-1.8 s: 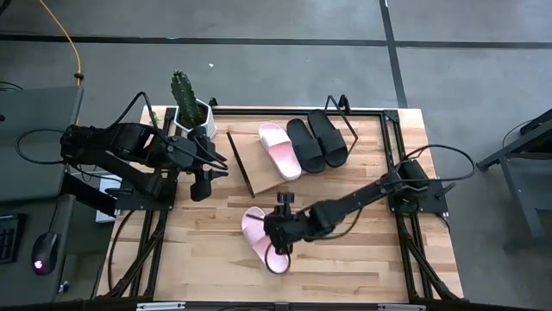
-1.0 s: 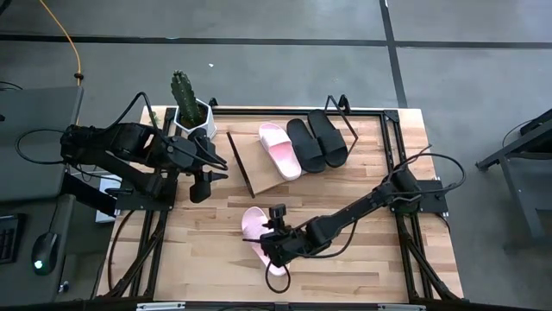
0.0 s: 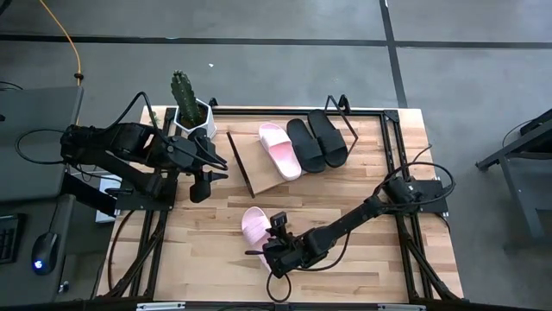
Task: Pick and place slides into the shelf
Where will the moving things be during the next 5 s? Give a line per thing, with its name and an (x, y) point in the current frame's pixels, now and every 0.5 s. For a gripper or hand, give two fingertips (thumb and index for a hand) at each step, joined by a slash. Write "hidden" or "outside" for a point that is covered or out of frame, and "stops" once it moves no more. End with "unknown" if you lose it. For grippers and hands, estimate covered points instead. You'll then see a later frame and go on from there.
pink slide sandal: (264, 239) (264, 239) (264, 239) (264, 239) (266, 239) (271, 227) (276, 212) (281, 198) (273, 181) (267, 167) (260, 162)
robot's right gripper: (268, 238)/(266, 230) (266, 234)/(265, 227) (264, 232)/(264, 225) (264, 230)/(264, 230) (265, 230)/(264, 230) (270, 220)/(270, 220) (279, 205)/(279, 205) (281, 184)/(281, 184) (274, 166)/(274, 166) (267, 151)/(267, 150) (260, 146)/(260, 146)

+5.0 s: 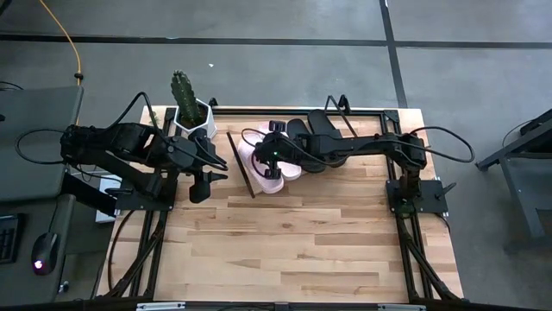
robot's right gripper: (260, 146)/(260, 146) (258, 143)/(258, 143) (255, 145)/(255, 145) (256, 140)/(256, 140) (254, 144)/(254, 144) (255, 150)/(255, 150) (258, 154)/(258, 151) (259, 159)/(259, 150) (258, 163)/(258, 153) (265, 167)/(264, 156) (271, 174)/(271, 163)

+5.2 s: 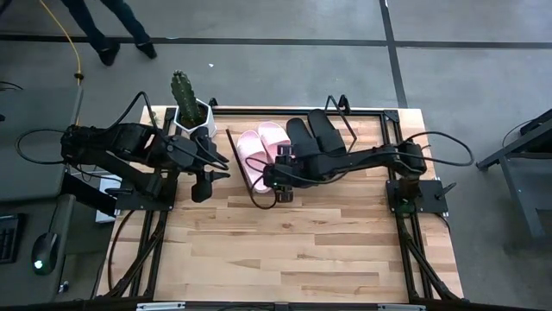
robot's left gripper: (228, 162)/(229, 174) (237, 159)/(238, 172) (238, 158)/(238, 171) (237, 156)/(236, 169) (231, 153)/(231, 166) (211, 141)/(211, 155) (184, 126)/(183, 140) (178, 130)/(177, 143) (197, 147)/(195, 159) (201, 153)/(199, 165) (199, 160)/(196, 171)
robot's right gripper: (274, 176)/(274, 165) (279, 178)/(280, 165) (300, 174)/(301, 161) (319, 166)/(320, 152) (343, 160)/(343, 145) (384, 145)/(383, 130) (416, 136)/(414, 121) (417, 143)/(414, 128) (394, 158)/(392, 144) (388, 165)/(386, 151) (381, 171)/(379, 157)

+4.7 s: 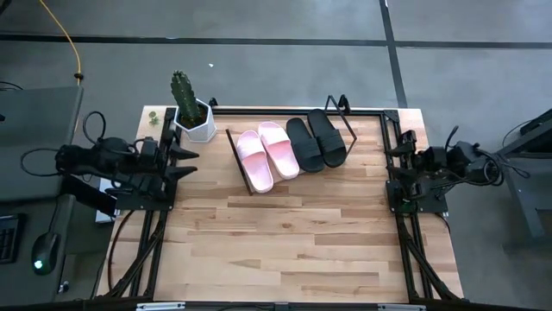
robot's left gripper: (200, 156)/(198, 168) (197, 162)/(194, 173) (197, 163)/(194, 174) (198, 164)/(195, 175) (202, 167)/(200, 177) (204, 168)/(202, 178) (208, 170)/(205, 180) (212, 173)/(209, 183) (214, 177)/(212, 188) (217, 181)/(215, 191) (217, 180)/(215, 191)
robot's right gripper: (384, 167)/(383, 153) (379, 171)/(377, 158) (372, 176)/(370, 163) (368, 179)/(366, 166) (361, 183)/(360, 170) (359, 184)/(358, 172) (358, 184)/(356, 172) (357, 184)/(355, 172) (353, 188)/(351, 176) (348, 193)/(347, 181) (348, 194)/(347, 182)

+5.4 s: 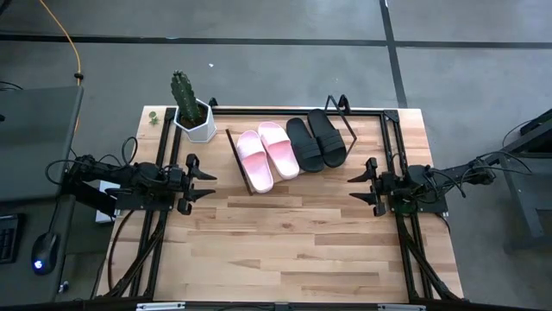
human hand: outside outside outside outside outside outside outside (2, 270)/(14, 251) (10, 264)/(23, 247) (23, 256)/(38, 238) (23, 256)/(39, 238)

